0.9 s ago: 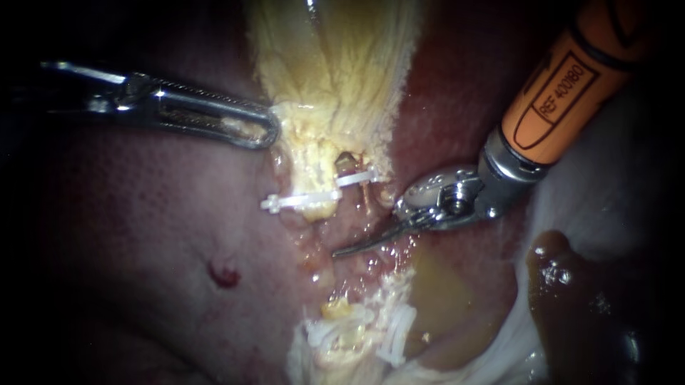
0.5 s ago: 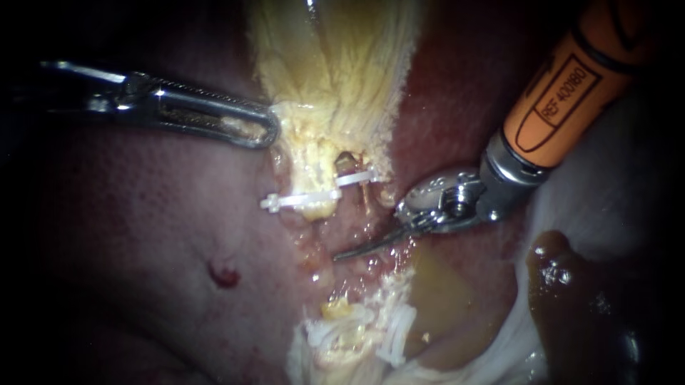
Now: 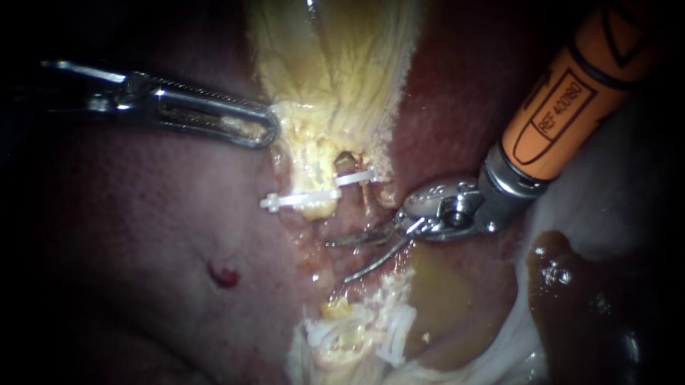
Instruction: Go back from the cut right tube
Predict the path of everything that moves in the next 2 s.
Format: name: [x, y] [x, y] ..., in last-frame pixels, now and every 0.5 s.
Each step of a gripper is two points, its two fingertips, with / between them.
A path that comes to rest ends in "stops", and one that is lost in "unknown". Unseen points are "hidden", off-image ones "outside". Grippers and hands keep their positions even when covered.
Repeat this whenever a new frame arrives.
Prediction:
yellow gallbladder with clipped tubes: [332, 91] [332, 91] [334, 92] [338, 96] [345, 102]
left gripper (forceps): [278, 126]/[274, 138] [276, 126]/[272, 138] [283, 127]/[279, 139] [300, 136]/[296, 148] [326, 153]/[322, 165]
right gripper (curved scissors): [324, 244]/[329, 298] [369, 221]/[383, 277] [401, 203]/[412, 263] [422, 191]/[431, 254] [425, 189]/[435, 252]

